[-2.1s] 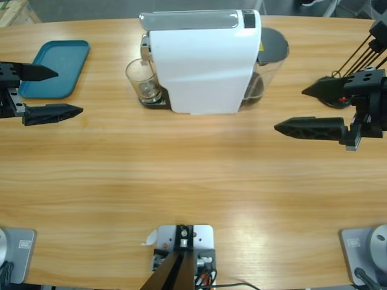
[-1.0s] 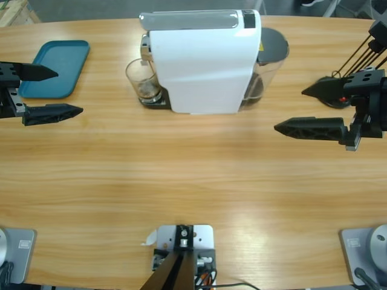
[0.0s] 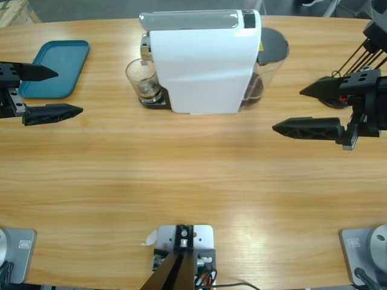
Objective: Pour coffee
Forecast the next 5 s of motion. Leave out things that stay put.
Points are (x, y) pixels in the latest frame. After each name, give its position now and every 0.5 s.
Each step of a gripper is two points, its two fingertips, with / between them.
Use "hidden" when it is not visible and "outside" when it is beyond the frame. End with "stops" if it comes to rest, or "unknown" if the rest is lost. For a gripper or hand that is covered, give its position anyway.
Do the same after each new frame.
robot's left gripper: (38, 70)/(59, 107) (39, 70)/(61, 107) (47, 67)/(69, 102) (89, 48)/(109, 78) (103, 48)/(121, 78) (115, 45)/(132, 73) (122, 53)/(138, 80) (126, 54)/(141, 79) (129, 58)/(144, 82) (131, 60)/(141, 77) (134, 63)/(141, 73)
robot's right gripper: (292, 127)/(317, 94) (292, 129)/(317, 95) (287, 130)/(312, 97) (277, 131)/(302, 100) (268, 131)/(293, 101) (257, 134)/(281, 107) (251, 134)/(274, 108) (249, 136)/(272, 110) (247, 137)/(269, 112) stops

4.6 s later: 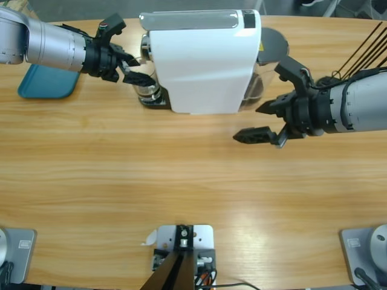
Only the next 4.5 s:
clear glass cup: (145, 79) (143, 80) (134, 77) (92, 49) (44, 42) (48, 50) (55, 52) stops
robot's left gripper: (132, 62)/(140, 74) (133, 63)/(139, 73) (127, 68)/(127, 68) (90, 40)/(90, 40) (29, 28)/(29, 28) (38, 43)/(38, 43) (40, 43)/(50, 43) (33, 42)/(58, 41) (19, 38)/(47, 38) (18, 61)/(46, 74)
robot's right gripper: (246, 137)/(268, 111) (246, 136)/(268, 111) (246, 136)/(268, 111) (245, 137)/(267, 111) (241, 137)/(263, 112) (238, 141)/(259, 117) (238, 142)/(258, 119) (237, 142)/(258, 118) (238, 138)/(259, 115) (261, 147)/(284, 115)

